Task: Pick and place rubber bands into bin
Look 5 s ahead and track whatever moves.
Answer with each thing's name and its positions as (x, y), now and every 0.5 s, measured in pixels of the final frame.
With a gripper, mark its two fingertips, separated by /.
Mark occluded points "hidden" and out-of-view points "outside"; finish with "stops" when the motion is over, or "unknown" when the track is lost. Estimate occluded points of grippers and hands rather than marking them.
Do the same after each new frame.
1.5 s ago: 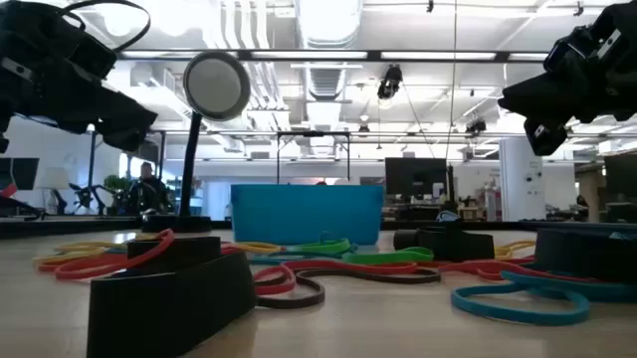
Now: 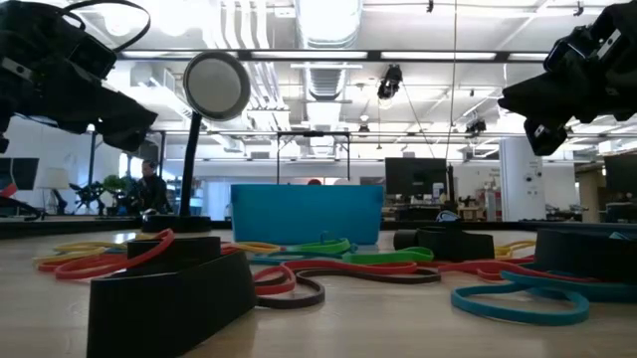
robot's left gripper: (150, 133)/(132, 123) (150, 133)/(132, 123) (150, 132)/(132, 124) (150, 129)/(131, 125) (161, 90)/(143, 77) (161, 95)/(144, 82) (183, 90)/(168, 76) (211, 95)/(195, 81) (198, 60)/(181, 43) (143, 96)/(124, 82) (138, 137)/(120, 129)
robot's right gripper: (503, 96)/(499, 103) (503, 96)/(499, 103) (503, 97)/(499, 102) (502, 88)/(498, 93) (503, 43)/(499, 51) (500, 42)/(496, 49) (476, 67)/(471, 72) (449, 88)/(438, 97) (452, 98)/(440, 106) (449, 110)/(438, 117) (447, 163)/(433, 165)

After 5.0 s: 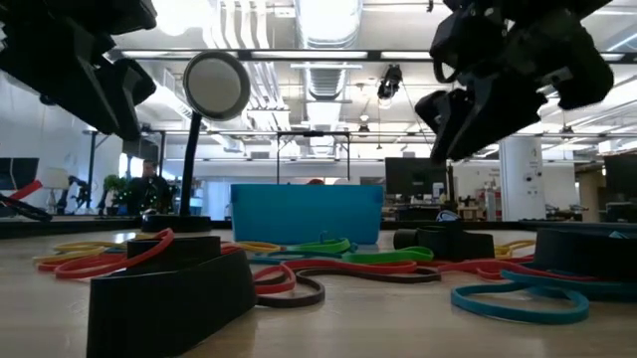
small wide black rubber band: (408, 240) (408, 240) (407, 240) (406, 223) (383, 165) (337, 127) (310, 165) hidden hidden hidden hidden
robot's left gripper: (138, 137)/(120, 129) (132, 116)/(110, 107) (126, 108)/(103, 98) (130, 107)/(108, 97) (132, 109)/(111, 100) (134, 118)/(114, 112) (136, 118)/(116, 110) (140, 113)/(119, 106) (173, 142)/(146, 146) (199, 178)/(171, 185) (178, 219)/(144, 229)
robot's right gripper: (447, 163)/(433, 165) (426, 209)/(414, 203) (414, 238)/(403, 228) (411, 232)/(410, 232) (378, 143)/(378, 143) (333, 130)/(333, 130) (307, 160)/(307, 160) (312, 158)/(312, 154) (330, 130)/(327, 127) (391, 89)/(385, 89) (427, 73)/(422, 75)

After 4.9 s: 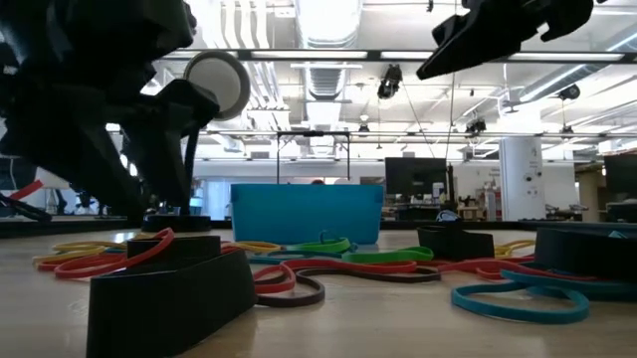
thin red rubber band: (114, 257) (116, 256) (118, 256) (177, 191) (248, 130) (267, 134) hidden hidden hidden hidden hidden
robot's left gripper: (182, 210)/(148, 219) (170, 243)/(135, 256) (156, 250)/(155, 250) (201, 130)/(201, 130) (273, 58)/(273, 58) (291, 119)/(291, 119) (290, 139)/(289, 146) (256, 115)/(250, 118) (250, 112)/(243, 115) stops
robot's right gripper: (426, 74)/(420, 77) (428, 70)/(423, 72) (428, 69)/(423, 71) (430, 71)/(425, 73) (431, 74)/(427, 76) (431, 74)/(427, 76) (445, 108)/(436, 112) (454, 187)/(440, 191) (466, 236)/(451, 238) (473, 235)/(458, 236) (461, 240)/(460, 240)

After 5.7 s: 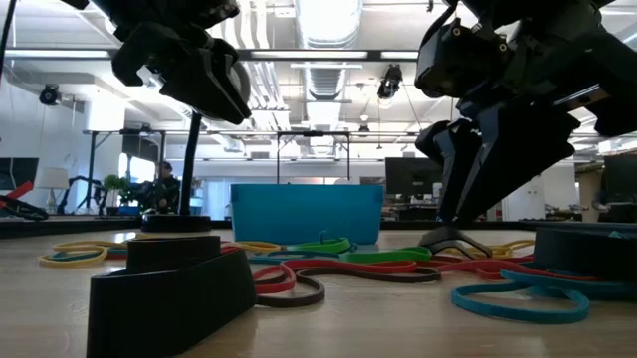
wide black rubber band: (454, 244) (454, 244) (454, 247) (451, 232) (444, 204) (388, 155) (344, 130) (340, 144) hidden hidden hidden
robot's left gripper: (247, 116)/(241, 119) (247, 116)/(241, 119) (247, 117)/(241, 120) (247, 116)/(241, 119) (248, 116)/(241, 119) (245, 121)/(238, 124) (243, 121)/(237, 124) (246, 118)/(240, 121) (255, 108)/(249, 110) (247, 102)/(233, 93) (230, 189)/(208, 185)
robot's right gripper: (458, 218)/(442, 219) (467, 225)/(441, 226) (465, 259)/(439, 255) (459, 256)/(446, 252) (440, 223)/(439, 223) (372, 139)/(371, 139) (332, 140)/(332, 140) (328, 150)/(329, 150) (323, 149)/(325, 149) (333, 154)/(333, 158) (367, 155)/(360, 160)

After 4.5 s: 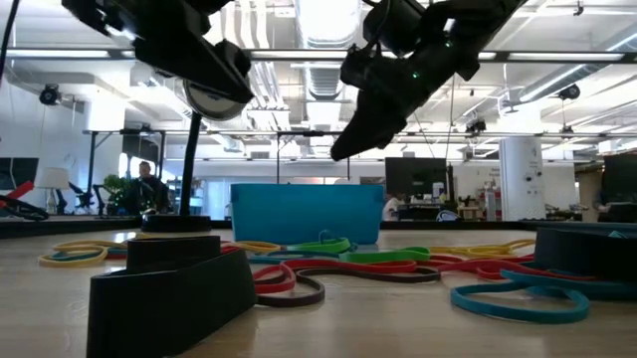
wide black rubber band: (173, 256) (173, 256) (173, 256) (174, 253) (179, 237) (183, 222) (265, 127) (278, 152) (286, 186) hidden hidden
robot's left gripper: (247, 102)/(233, 93) (230, 189)/(208, 185) (230, 229)/(208, 230) (222, 243)/(200, 245) (215, 245)/(207, 246) (225, 200)/(225, 200) (280, 99)/(280, 99) (280, 141)/(280, 141) (288, 166)/(288, 169) (286, 142)/(286, 146) (236, 91)/(232, 91)
robot's right gripper: (333, 154)/(333, 158) (367, 155)/(360, 160) (386, 131)/(380, 136) (394, 79)/(388, 86) (402, 74)/(397, 79) (409, 83)/(406, 87) (413, 87)/(410, 91) (414, 91)/(411, 95) (415, 96)/(411, 100) (374, 34)/(369, 40) (390, 125)/(385, 130)

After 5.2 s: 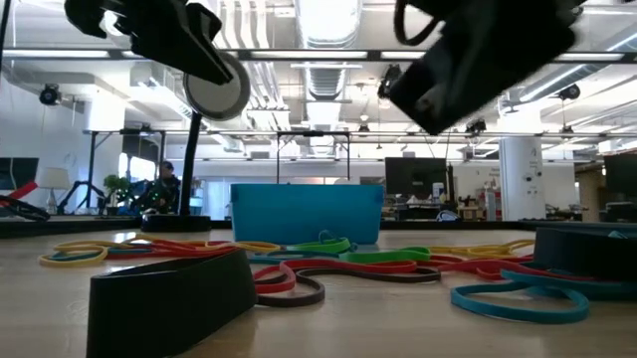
large wide black rubber band: (591, 255) (591, 255) (591, 255) (591, 255) (590, 249) (584, 222) (578, 194) (456, 127) (413, 117) (442, 135) (452, 167)
long red rubber band: (532, 271) (532, 271) (532, 271) (532, 271) (533, 270) (535, 268) (537, 267) (422, 250) (369, 253) (378, 259) (378, 259)
thin teal rubber band: (617, 261) (617, 261) (617, 261) (617, 261) (616, 261) (609, 264) (602, 266) (465, 206) (423, 198) (466, 209) (467, 224)
robot's left gripper: (231, 81)/(226, 80) (233, 79)/(228, 79) (233, 79)/(229, 79) (234, 79)/(229, 78) (234, 79)/(229, 78) (234, 77)/(230, 77) (235, 78)/(230, 77) (235, 77)/(230, 77) (226, 96)/(221, 97) (228, 94)/(224, 94) (233, 87)/(229, 87)
robot's right gripper: (459, 114)/(451, 120) (529, 153)/(517, 158) (555, 197)/(537, 202) (549, 212)/(519, 218) (560, 234)/(528, 237) (554, 255)/(538, 255) (515, 192)/(515, 192) (387, 41)/(387, 41) (378, 60)/(378, 60) (392, 69)/(392, 69) (436, 135)/(436, 135)

